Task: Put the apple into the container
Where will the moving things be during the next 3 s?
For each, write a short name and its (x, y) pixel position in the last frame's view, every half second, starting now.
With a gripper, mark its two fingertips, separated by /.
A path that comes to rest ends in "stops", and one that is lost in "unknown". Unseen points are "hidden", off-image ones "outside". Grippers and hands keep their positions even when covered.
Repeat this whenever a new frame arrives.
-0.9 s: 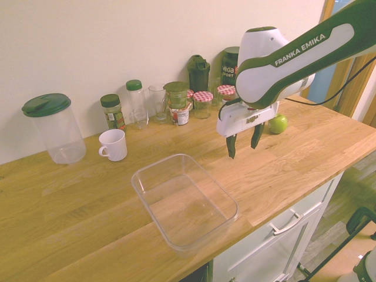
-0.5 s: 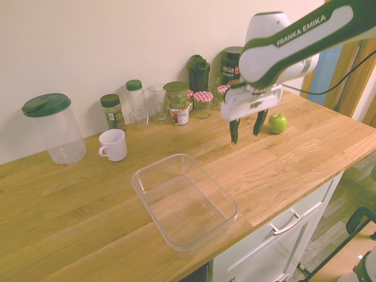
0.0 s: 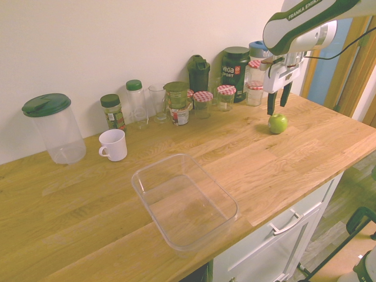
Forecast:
green apple: (278, 124) (278, 124) (278, 124) (268, 124) (220, 123) (188, 153) (182, 180)
robot gripper: (270, 115)/(282, 106) (272, 121)/(282, 112) (273, 127)/(282, 118) (264, 132)/(273, 121) (213, 134)/(227, 120) (180, 167)/(197, 150) (176, 195)/(192, 177)

